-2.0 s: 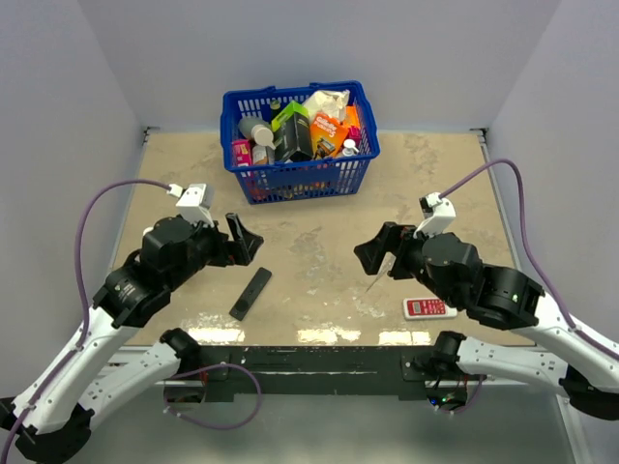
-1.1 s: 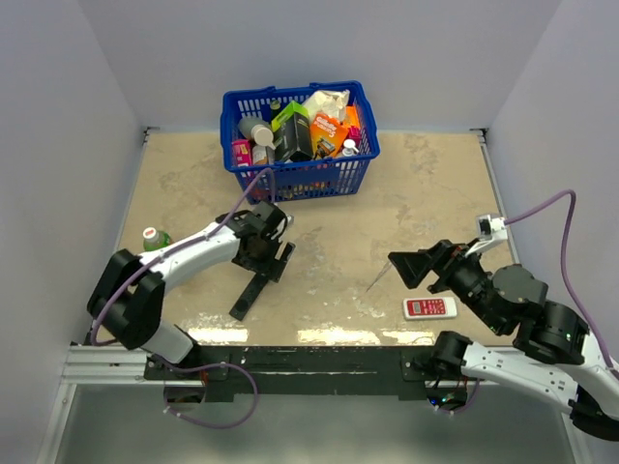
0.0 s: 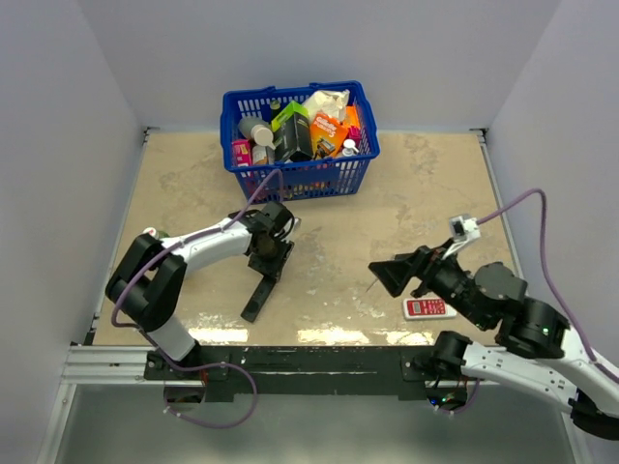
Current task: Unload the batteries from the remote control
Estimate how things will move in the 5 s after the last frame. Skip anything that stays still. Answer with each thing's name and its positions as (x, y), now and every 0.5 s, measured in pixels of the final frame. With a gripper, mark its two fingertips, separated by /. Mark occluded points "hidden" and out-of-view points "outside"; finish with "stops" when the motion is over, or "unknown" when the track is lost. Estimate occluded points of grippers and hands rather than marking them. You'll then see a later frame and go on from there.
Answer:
black remote control: (260, 296) (293, 275) (304, 276) (308, 275) (314, 272) (321, 272) (322, 277) (324, 280) (329, 281) (328, 287) (328, 288)
black battery cover: (269, 278) (297, 253) (306, 251) (308, 250) (312, 248) (316, 249) (317, 257) (316, 261) (320, 263) (317, 274) (317, 284)
robot's left gripper: (267, 274)/(278, 278) (293, 249)/(303, 251) (306, 248)/(310, 254) (308, 247)/(309, 255) (306, 241)/(312, 256) (293, 233)/(311, 245) (297, 244)/(314, 255) (312, 257)/(318, 261) (318, 260)/(322, 261) (315, 258)/(320, 260) (314, 257)/(316, 257)
robot's right gripper: (369, 263)/(394, 255) (315, 284)/(337, 271) (303, 308)/(309, 283) (299, 303)/(301, 290) (315, 290)/(319, 281) (319, 298)/(329, 292) (322, 302)/(332, 296) (326, 305)/(336, 299) (331, 308)/(341, 302) stops

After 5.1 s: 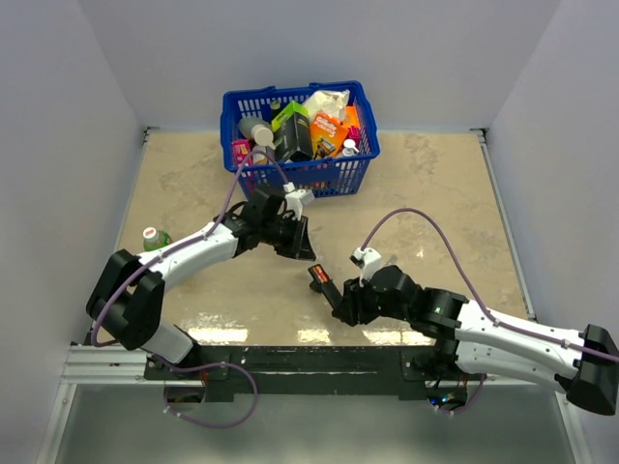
black remote control: (328, 288) (330, 292) (318, 284) (290, 291) (287, 307) stops
thin clear-handled screwdriver: (381, 274) (381, 274) (381, 274) (381, 274) (381, 274) (381, 274) (381, 274) (381, 274) (381, 273) (380, 271) (370, 259)
red and orange battery: (317, 275) (321, 277) (312, 267) (286, 272) (284, 286) (289, 288) stops
red and orange battery: (321, 273) (325, 275) (316, 265) (291, 272) (288, 286) (294, 288) stops
robot's left gripper: (312, 257)/(315, 257) (296, 252)/(308, 255) (274, 254)/(296, 257) (238, 251)/(268, 247) (237, 250)/(266, 248) (238, 251)/(267, 250) (253, 263)/(277, 267) (257, 264)/(280, 270) (257, 265)/(280, 270) (260, 264)/(281, 269) (281, 260)/(297, 266)
robot's right gripper: (335, 312)/(344, 306) (335, 313)/(346, 309) (322, 304)/(333, 302) (282, 308)/(294, 309) (275, 320)/(288, 322) (276, 314)/(300, 319) (351, 248)/(370, 255) (397, 245)/(409, 250) (392, 254)/(403, 259) (394, 253)/(397, 254) (384, 240)/(387, 242)

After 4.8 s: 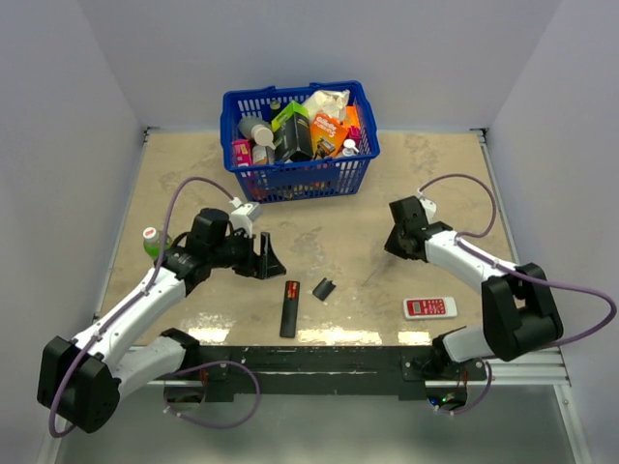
thin clear-handled screwdriver: (378, 268) (361, 250) (357, 249) (352, 254) (347, 260) (344, 264) (343, 265) (346, 261) (338, 260) (311, 269) (312, 272)
robot's left gripper: (267, 265)/(285, 270) (317, 255)/(329, 261) (362, 250)/(371, 257) (365, 257)/(365, 258) (351, 266)/(352, 267) (349, 270)/(350, 271) (350, 272)/(350, 273) (340, 260)/(353, 282) (290, 234)/(308, 243) (272, 277)/(275, 277) (276, 291)/(279, 291)
robot's right gripper: (390, 248)/(394, 249) (370, 221)/(373, 222) (368, 219)/(370, 219) (369, 227)/(373, 228) (361, 242)/(373, 241) (355, 249)/(363, 248) (354, 251)/(360, 251) (360, 250)/(361, 250) (357, 246)/(358, 246) (324, 257)/(325, 257) (318, 263)/(319, 263)

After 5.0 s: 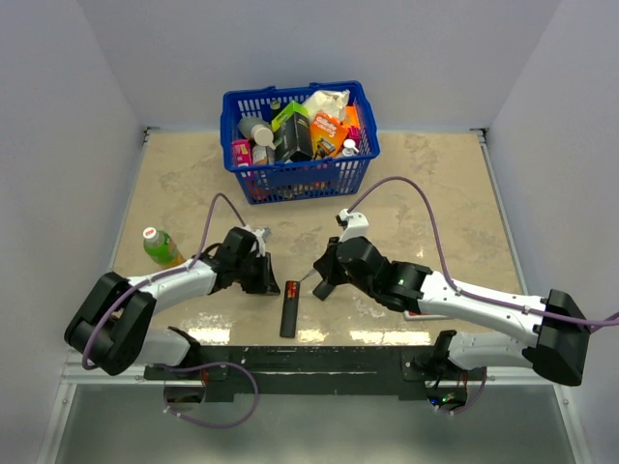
robot's right gripper: (318, 263)/(320, 263) (314, 263)/(315, 263) (311, 265)/(313, 265) (293, 272)/(295, 271) (293, 275)/(294, 274) (306, 268)/(307, 268) (309, 269)/(311, 268) (313, 265)/(314, 264) stops

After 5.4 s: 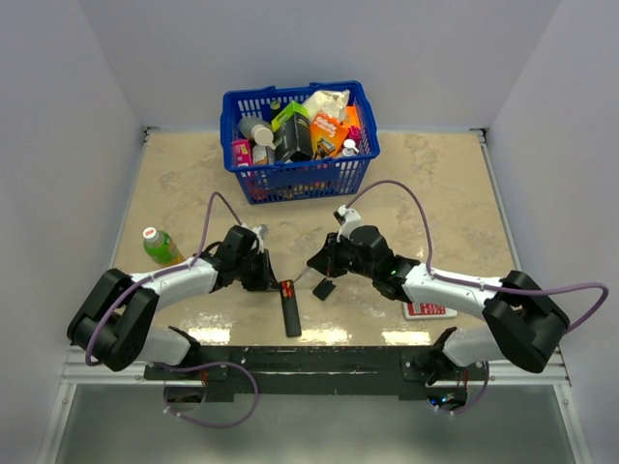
thin clear-handled screwdriver: (306, 271) (306, 270) (307, 270) (310, 271) (312, 271) (312, 271) (308, 273) (303, 276) hidden hidden (325, 287)
red and orange battery: (289, 289) (289, 289) (291, 289) (293, 289) (293, 289) (293, 289) (291, 289) (288, 290) (296, 289) (304, 289) (307, 290)
robot's left gripper: (277, 288)/(279, 287) (276, 288)/(278, 287) (277, 288)/(279, 288) (269, 285)/(272, 284) (268, 285)/(272, 284) (275, 275)/(280, 275) (276, 286)/(281, 285) (278, 285)/(282, 285) (274, 286)/(279, 285) (284, 287)/(289, 287) (287, 295)/(291, 295)
robot's right gripper: (310, 262)/(311, 262) (310, 262)/(311, 262) (312, 261)/(313, 261) (313, 263)/(314, 262) (319, 259)/(320, 258) (320, 259)/(321, 259) (315, 260)/(316, 260) (305, 270)/(306, 269) (308, 274)/(310, 273) (318, 275)/(320, 274) (334, 279)/(335, 279)

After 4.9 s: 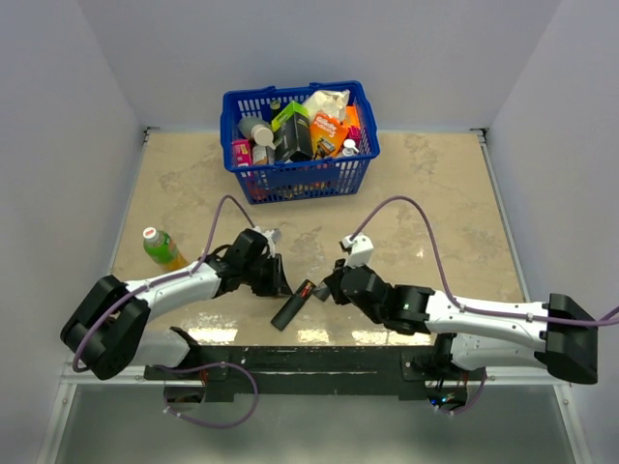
thin clear-handled screwdriver: (323, 287) (331, 287) (333, 280) (333, 279) (333, 281) (334, 283) (334, 284) (334, 285) (330, 284) (325, 280) (319, 272)
red and orange battery: (306, 290) (311, 290) (310, 288) (309, 287) (307, 286) (307, 286) (307, 286) (307, 286) hidden hidden (208, 221)
robot's right gripper: (329, 277)/(331, 277) (340, 279)/(342, 279) (343, 273)/(344, 272) (343, 275)/(344, 275) (340, 276)/(341, 276) (341, 280)/(342, 280) (341, 280)/(342, 280) (339, 281)/(340, 281) (339, 283)/(340, 283) (331, 275)/(332, 275) (332, 270)/(333, 270)

